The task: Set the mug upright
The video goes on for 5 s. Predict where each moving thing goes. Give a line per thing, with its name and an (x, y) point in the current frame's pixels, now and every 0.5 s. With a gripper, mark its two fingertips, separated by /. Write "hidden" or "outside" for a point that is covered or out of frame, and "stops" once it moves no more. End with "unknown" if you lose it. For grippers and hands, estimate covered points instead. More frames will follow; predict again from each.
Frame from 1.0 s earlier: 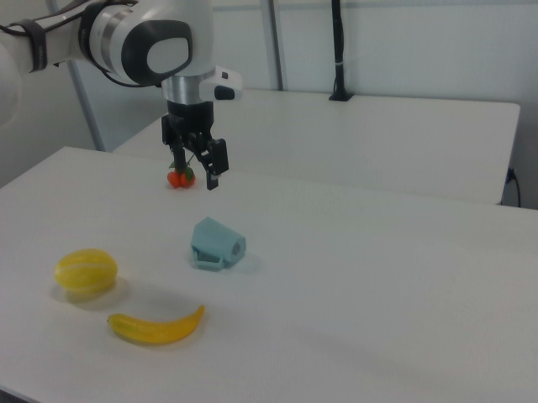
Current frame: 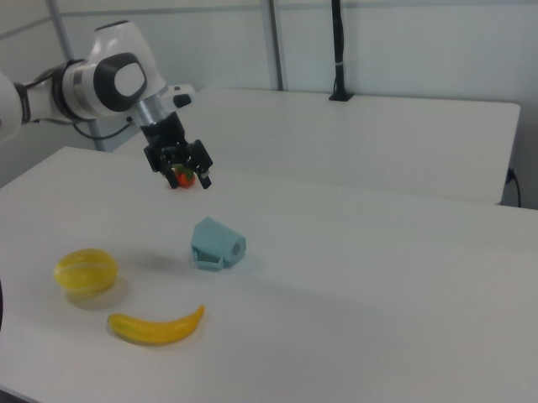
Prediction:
light blue mug: (218, 243) (218, 243) (219, 243) (221, 241) (223, 239) (227, 232) (232, 226) (236, 219) (235, 220) (232, 221) (229, 222)
black robot gripper: (175, 187)/(207, 187) (186, 210)/(214, 202) (196, 221)/(219, 211) (206, 221)/(220, 215) (217, 220)/(222, 218) (226, 217)/(230, 216) (235, 213)/(240, 213) (245, 209)/(249, 211) (244, 212)/(248, 213) (242, 213)/(246, 215) (239, 213)/(243, 215)

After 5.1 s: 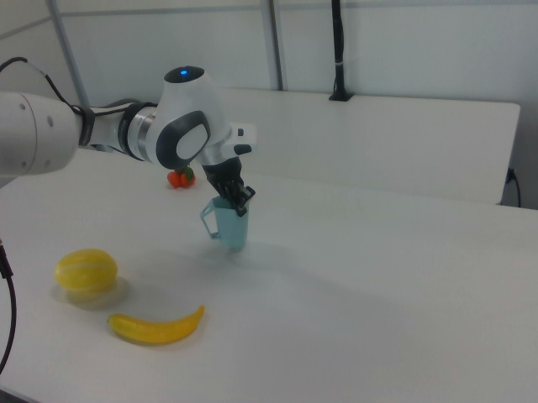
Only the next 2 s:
light blue mug: (228, 222) (224, 224) (220, 218) (217, 213) (214, 209)
black robot gripper: (238, 213)/(242, 215) (234, 214)/(238, 217) (231, 209)/(235, 211) (227, 204)/(231, 206) (225, 201)/(230, 202)

